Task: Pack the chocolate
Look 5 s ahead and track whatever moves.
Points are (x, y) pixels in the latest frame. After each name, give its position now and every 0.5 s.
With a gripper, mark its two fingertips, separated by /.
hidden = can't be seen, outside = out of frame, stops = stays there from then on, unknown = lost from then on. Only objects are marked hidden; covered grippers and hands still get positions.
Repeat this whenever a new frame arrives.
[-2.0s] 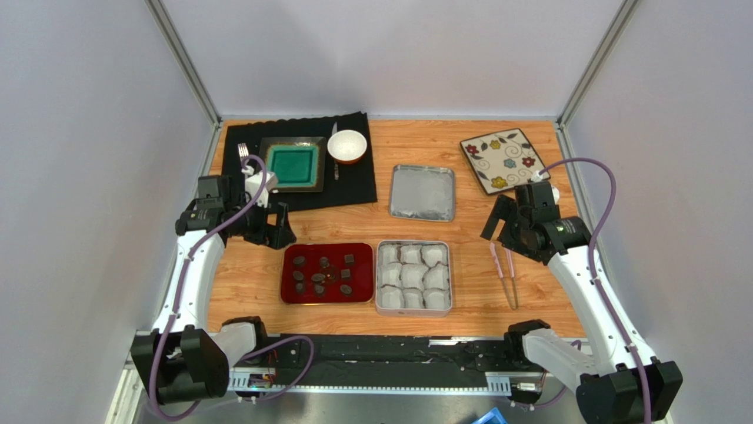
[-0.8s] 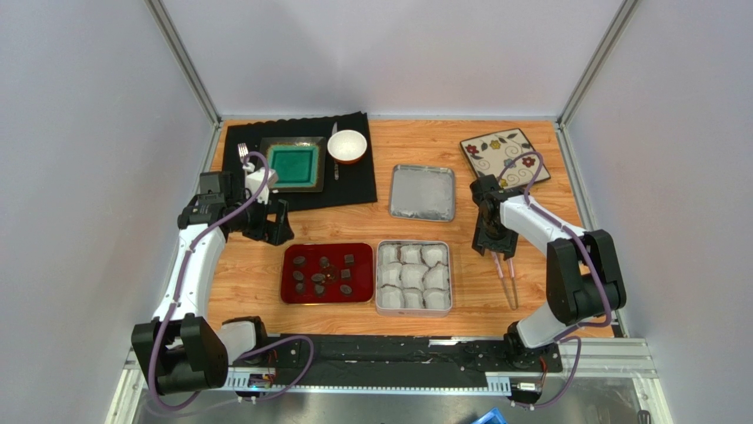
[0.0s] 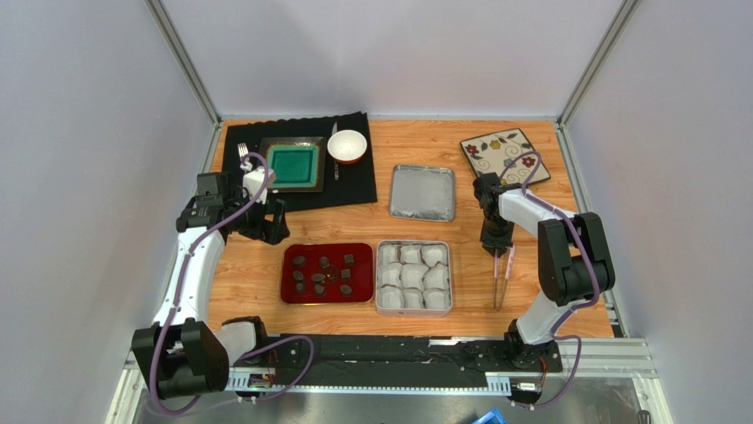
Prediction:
pink-tipped metal tongs: (502, 274) (486, 259) (461, 265) (422, 275) (396, 286) (391, 294) stops
robot's left gripper: (262, 223)/(289, 232) (260, 222)/(287, 232) (265, 223)/(291, 234) (277, 215)/(299, 230) (271, 216)/(294, 230) (270, 216)/(293, 230) (268, 218)/(292, 232) (267, 218)/(291, 233) (288, 220)/(304, 241) (340, 245)/(338, 272) (361, 246)/(355, 272)
robot's right gripper: (495, 254)/(498, 255) (485, 236)/(485, 236) (451, 235)/(452, 235) (383, 246)/(384, 246) (369, 266)/(369, 265) (366, 278)/(368, 277) (366, 280)/(374, 274) (361, 279)/(375, 270) (383, 283)/(397, 276) (405, 297)/(418, 293) (403, 300)/(415, 297)

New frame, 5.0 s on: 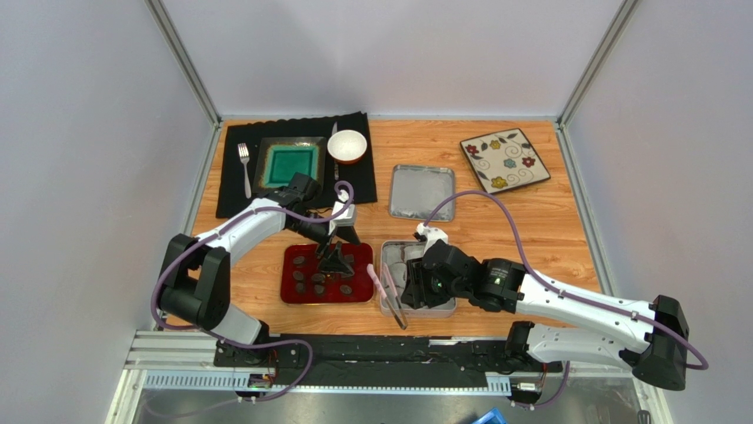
pink-tipped metal tongs: (387, 294) (387, 294) (387, 294) (387, 294) (397, 280) (398, 273) (404, 253) (408, 234) (405, 242) stops
robot's left gripper: (361, 246)/(355, 272) (372, 254)/(363, 278) (379, 258)/(370, 277) (376, 265)/(370, 275) (372, 274)/(372, 274) (368, 276)/(368, 276) (375, 258)/(375, 258) (370, 246)/(370, 246) (362, 264)/(362, 264) stops
robot's right gripper: (403, 300)/(415, 297) (405, 298)/(417, 296) (409, 298)/(420, 296) (412, 298)/(422, 296) (414, 298)/(424, 297) (418, 296)/(433, 294) (426, 275)/(449, 266) (433, 263)/(456, 245) (404, 259)/(426, 233) (387, 267)/(405, 243) (390, 255)/(404, 233)

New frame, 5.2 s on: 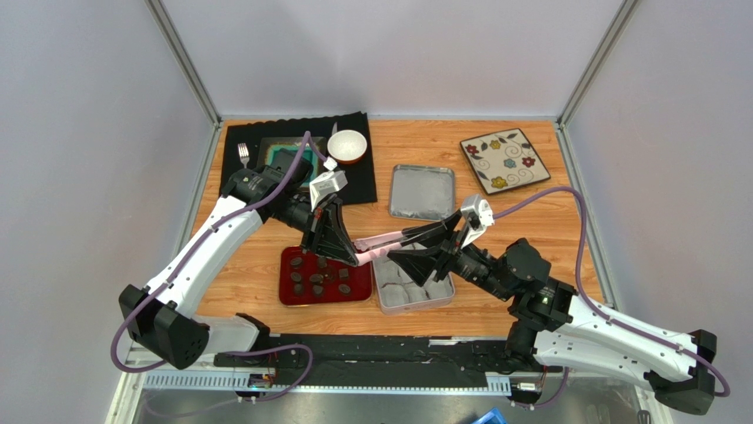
pink-tipped metal tongs: (402, 241) (400, 243) (400, 243) (400, 243) (415, 239) (408, 234) (388, 236) (373, 233) stops
dark oval chocolate: (296, 261) (296, 261) (296, 261) (296, 261) (296, 261) (296, 261) (294, 262) (291, 263) (291, 263) (286, 264) (281, 266)
robot's left gripper: (359, 262)/(359, 262) (359, 264)/(359, 264) (359, 263)/(359, 263) (363, 257)/(357, 265) (363, 240)/(359, 258) (281, 208)/(296, 219) (283, 260)/(283, 260) (287, 270)/(288, 271) (285, 250)/(286, 251) (274, 274)/(276, 276) (274, 250)/(276, 252)
robot's right gripper: (388, 254)/(401, 233) (385, 254)/(395, 239) (386, 250)/(392, 240) (388, 248)/(392, 242) (415, 241)/(419, 236) (385, 242)/(390, 238) (362, 242)/(366, 238) (350, 241)/(354, 237) (349, 241)/(354, 237) (354, 242)/(358, 238) (354, 244)/(359, 240)

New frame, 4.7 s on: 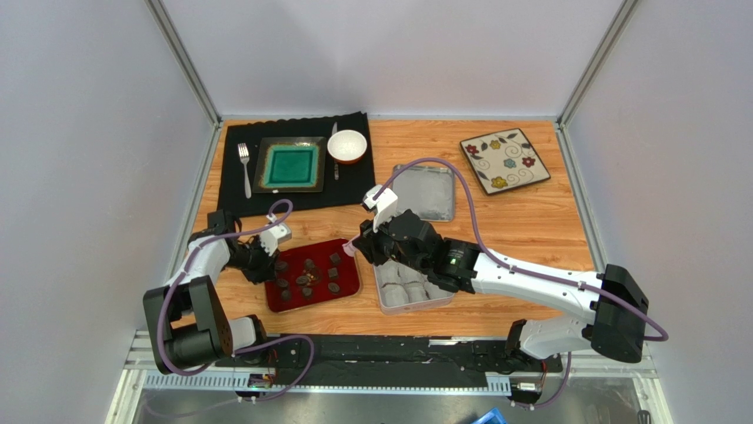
pink-tipped metal tongs: (375, 236) (376, 238) (382, 239) (384, 238) (386, 240) (387, 240) (372, 238) (354, 234) (343, 234) stops
red rectangular tray: (312, 276) (312, 276) (312, 276) (316, 274) (329, 269) (344, 265) (352, 264) stops
square tin with white paper cups: (413, 272) (413, 272) (413, 272) (413, 272) (417, 272) (427, 271) (437, 272) stops
dark oval chocolate: (281, 266) (281, 266) (281, 266) (286, 265) (300, 259) (316, 252) (325, 250) stops
robot's left gripper: (274, 275)/(275, 277) (270, 243)/(271, 245) (249, 270)/(250, 271) (267, 287)/(268, 289) (282, 278)/(284, 280) (297, 264)/(298, 267) (294, 245)/(306, 262) (283, 243)/(301, 254) (285, 249)/(302, 261) (279, 248)/(297, 257) (278, 247)/(297, 257)
robot's right gripper: (354, 243)/(358, 239) (356, 245)/(361, 242) (363, 246)/(367, 242) (364, 244)/(369, 241) (369, 247)/(373, 244) (369, 249)/(373, 246) (355, 244)/(360, 241) (338, 237)/(344, 232) (328, 238)/(338, 230) stops

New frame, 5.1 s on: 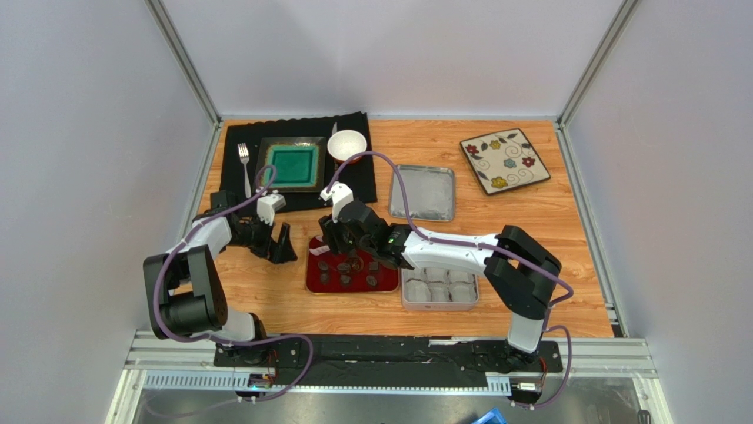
pink-tipped metal tongs: (337, 236) (336, 232) (334, 230) (336, 229) (337, 227) (339, 224) (345, 225) stops
robot's right gripper: (324, 239)/(335, 231) (325, 236)/(331, 232) (321, 234)/(326, 231) (325, 235)/(329, 232) (328, 236)/(333, 233) (322, 222)/(326, 219) (335, 233)/(340, 230) stops

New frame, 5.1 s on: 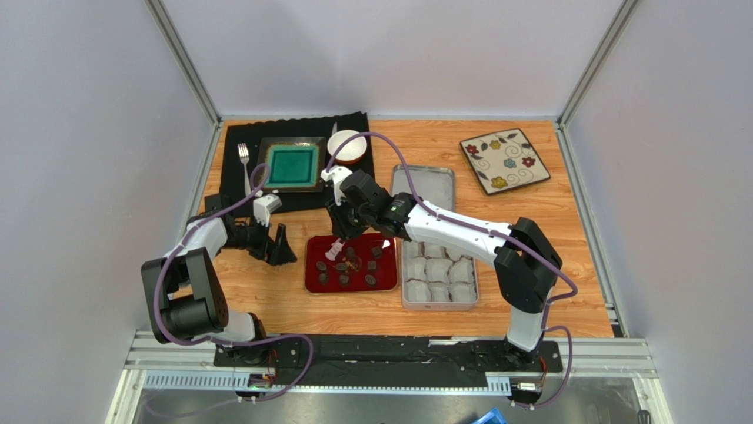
pink-tipped metal tongs: (347, 227) (346, 227) (354, 216) (414, 208) (431, 220) (434, 224) (430, 223) (429, 223) (430, 222) (424, 215) (397, 219)
dark oval chocolate: (331, 256) (331, 254) (336, 239) (391, 228) (412, 243) (415, 247) (411, 246) (409, 247) (409, 253) stops
robot's right gripper: (335, 232)/(341, 227) (334, 231)/(339, 228) (342, 215)/(347, 211) (402, 208)/(408, 205) (419, 222)/(425, 220) (421, 226)/(427, 223) (417, 224)/(423, 222) (417, 225)/(423, 222) (418, 224)/(424, 222) (412, 214)/(417, 213) (379, 220)/(385, 217)

